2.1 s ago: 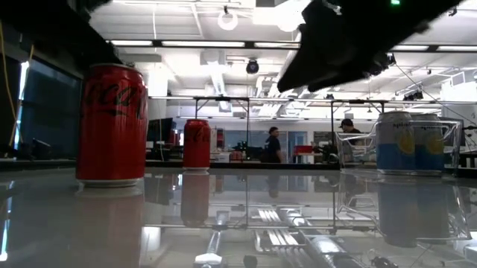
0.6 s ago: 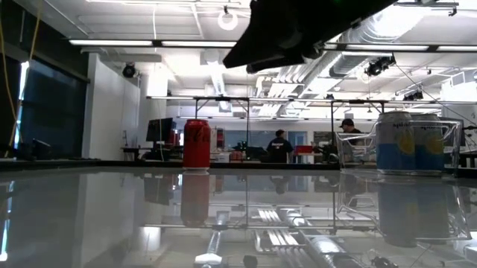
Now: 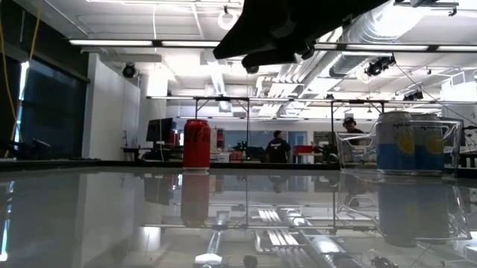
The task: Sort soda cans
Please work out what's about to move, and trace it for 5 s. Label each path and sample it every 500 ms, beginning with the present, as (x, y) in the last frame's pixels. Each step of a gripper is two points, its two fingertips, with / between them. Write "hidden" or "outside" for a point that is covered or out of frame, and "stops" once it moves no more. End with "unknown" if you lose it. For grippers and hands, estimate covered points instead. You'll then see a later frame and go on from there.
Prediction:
red Coca-Cola can: hidden hidden hidden hidden (112, 37) (149, 106) (149, 106) (141, 108) (136, 109) hidden hidden
robot's left gripper: outside outside outside outside (162, 9)/outside (178, 87)/(107, 60) (159, 62)/(98, 19) outside outside outside outside
robot's right gripper: (216, 56)/(242, 64) (211, 52)/(236, 62) (210, 51)/(235, 63) (195, 5)/(217, 37) outside/(228, 2) outside/(210, 43) outside/(184, 52) outside/(153, 52) (99, 18)/(119, 57) outside outside

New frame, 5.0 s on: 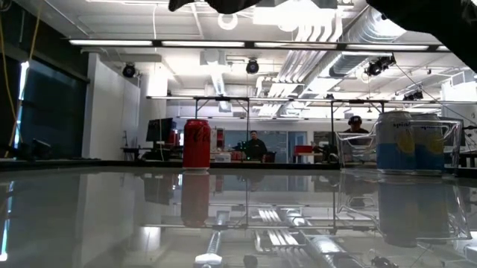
red Coca-Cola can: hidden hidden hidden (163, 78) (217, 126) (214, 126) (214, 125) (216, 120) (220, 122) (225, 125) (230, 128)
robot's left gripper: outside outside outside outside (167, 20)/outside (189, 28)/outside (208, 49)/(195, 25) (224, 71)/(219, 50) (230, 80)/(227, 62) (229, 62)/(225, 42) (231, 80)/(232, 72)
robot's right gripper: outside outside outside (149, 39)/(169, 48) (194, 76)/(206, 95) (186, 69)/(203, 99) outside/(220, 17) outside outside outside outside

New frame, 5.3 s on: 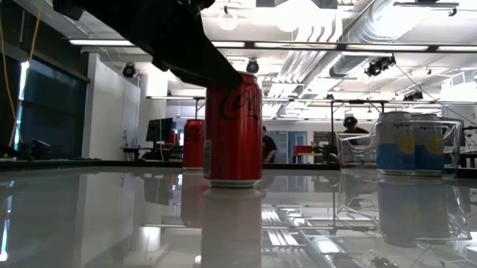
red Coca-Cola can: (233, 130) (236, 130) (227, 118) (186, 60) (59, 28) hidden hidden hidden hidden hidden hidden
robot's left gripper: (234, 87)/(237, 80) (239, 101)/(243, 97) (241, 94)/(246, 87) (201, 31)/(198, 14) (57, 9)/outside outside outside outside outside outside outside
robot's right gripper: outside outside outside outside outside outside/(287, 0) stops

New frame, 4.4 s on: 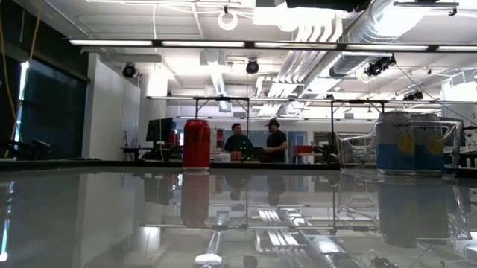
red Coca-Cola can: (197, 144) (197, 144) (197, 144) (197, 144) (197, 144) (196, 144) (191, 135) (156, 76) (109, 9) hidden hidden
robot's left gripper: outside outside (124, 12)/(126, 1) (192, 81)/(206, 78) (194, 117)/(211, 115) (193, 135)/(210, 134) (194, 136)/(208, 136) (190, 80)/(199, 74) outside outside outside
robot's right gripper: outside/(287, 2) outside/(287, 2) outside outside/(293, 5) outside/(293, 6) stops

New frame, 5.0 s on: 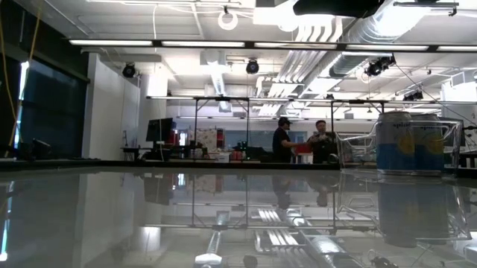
robot's left gripper: outside outside outside outside outside outside outside outside outside (106, 13)/(106, 13) (104, 31)/(104, 31)
robot's right gripper: outside/(294, 9) outside/(294, 9) outside/(294, 9) outside/(294, 9) outside/(294, 8) outside/(294, 8) outside outside outside outside (414, 13)/(414, 13)

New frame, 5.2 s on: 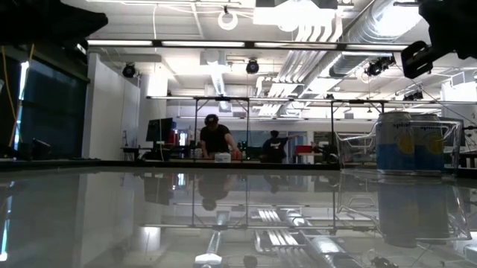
robot's left gripper: (106, 20)/(106, 20) (113, 37)/(113, 37) (116, 61)/(116, 61) (116, 62)/(116, 61) (114, 57)/(114, 57) (114, 57)/(114, 57) stops
robot's right gripper: (419, 10)/(419, 10) (412, 45)/(412, 45) (403, 58)/(403, 58) (402, 59)/(402, 59) (415, 45)/(415, 45) (412, 47)/(412, 47) (399, 55)/(399, 55) stops

